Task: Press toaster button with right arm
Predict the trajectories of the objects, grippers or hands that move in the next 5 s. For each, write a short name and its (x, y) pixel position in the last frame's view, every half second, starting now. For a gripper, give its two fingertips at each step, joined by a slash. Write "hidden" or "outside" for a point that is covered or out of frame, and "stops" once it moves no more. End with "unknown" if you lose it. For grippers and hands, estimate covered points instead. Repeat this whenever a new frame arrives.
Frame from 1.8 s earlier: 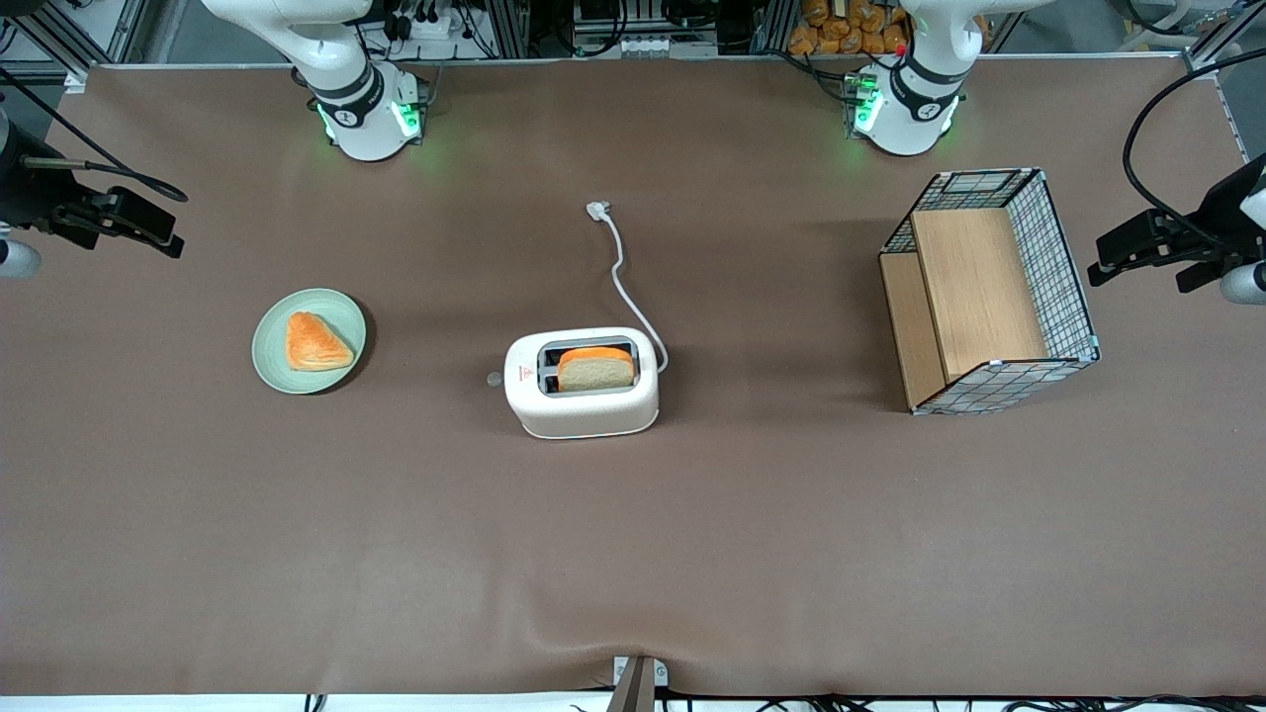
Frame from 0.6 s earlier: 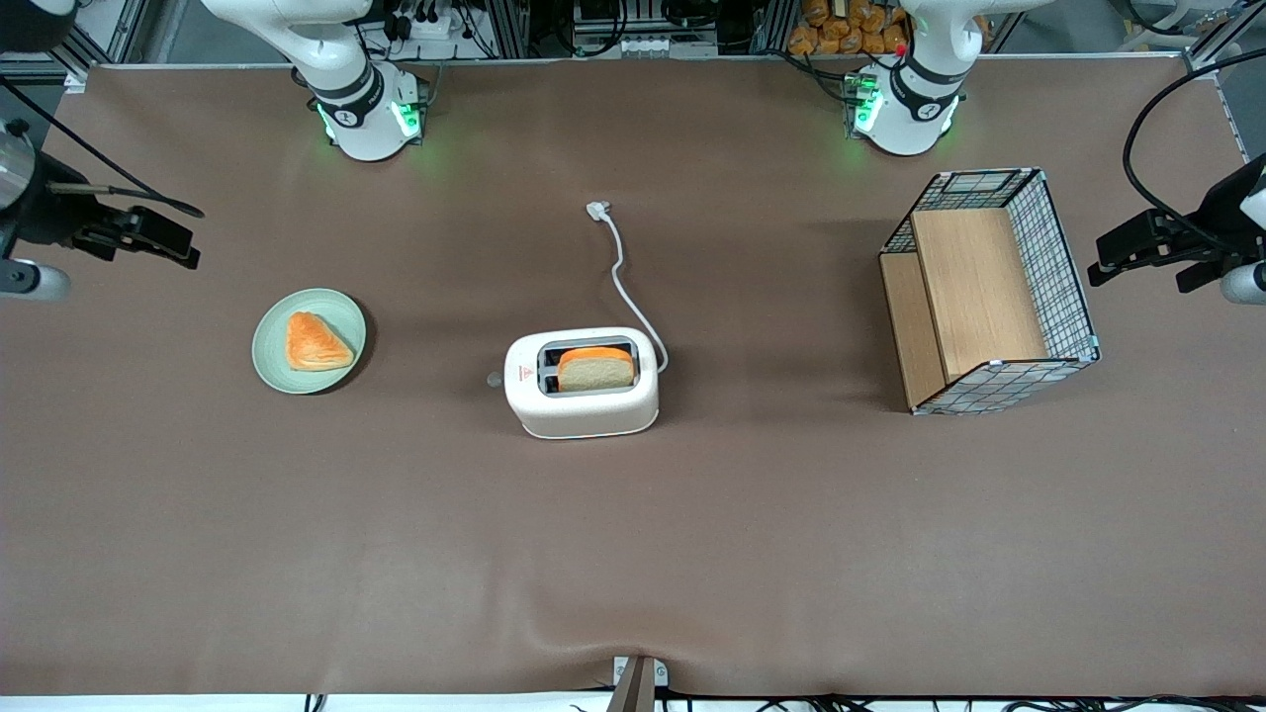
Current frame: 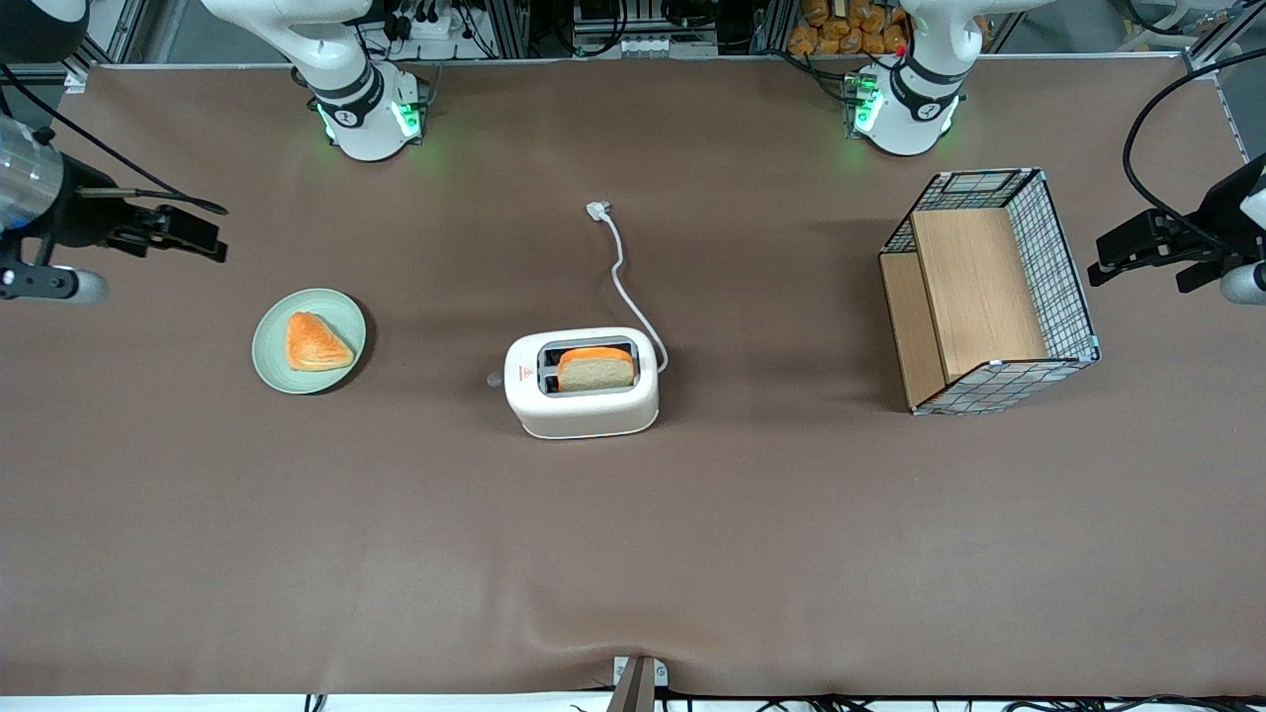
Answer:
gripper: (149, 250)/(222, 254) (235, 279)/(279, 280) (346, 313)/(350, 313) (412, 346)/(412, 346) (455, 353)/(456, 353) (468, 360)/(468, 360) (480, 372)/(480, 372) (491, 374)/(491, 374) (494, 377)/(495, 377) stops

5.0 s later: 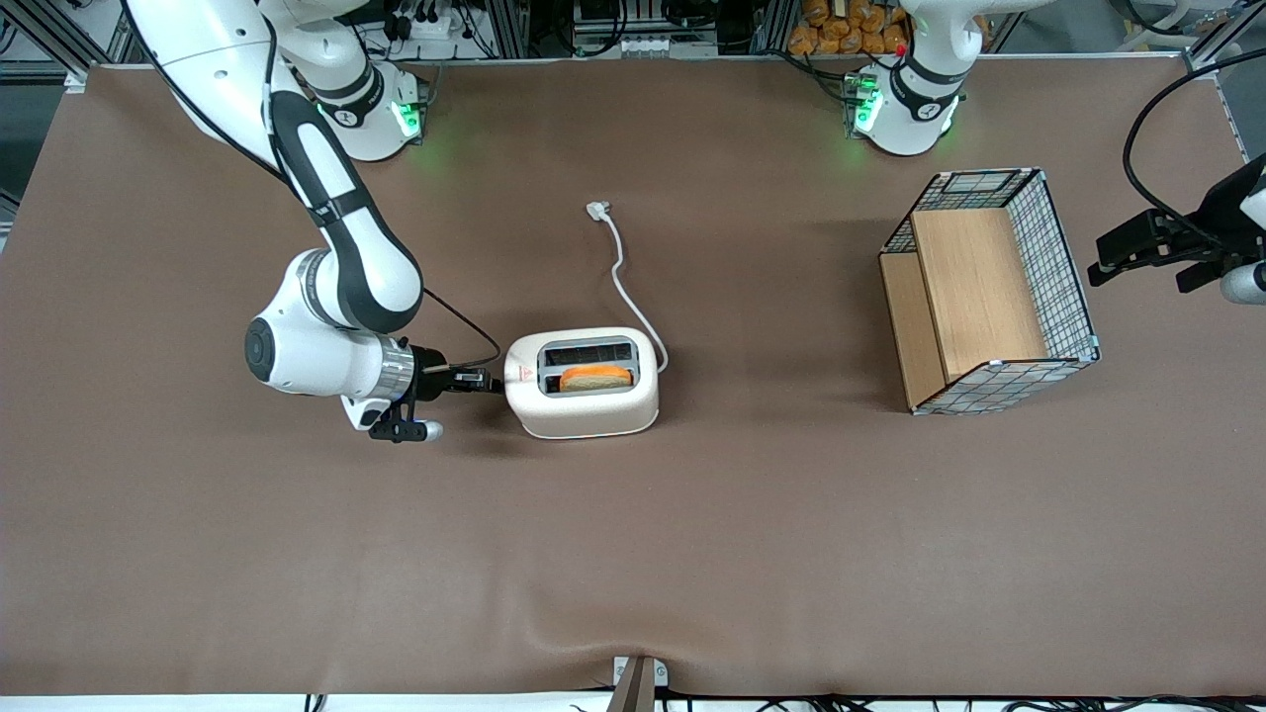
gripper: (498, 386)/(499, 386) (500, 389)/(500, 389) (500, 389)/(500, 389) (491, 389)/(491, 389) (456, 396)/(471, 395) (397, 419)/(438, 410) (308, 431)/(359, 413) (178, 418)/(245, 396) (91, 262)/(173, 252) (111, 223)/(193, 218) (84, 236)/(168, 234)

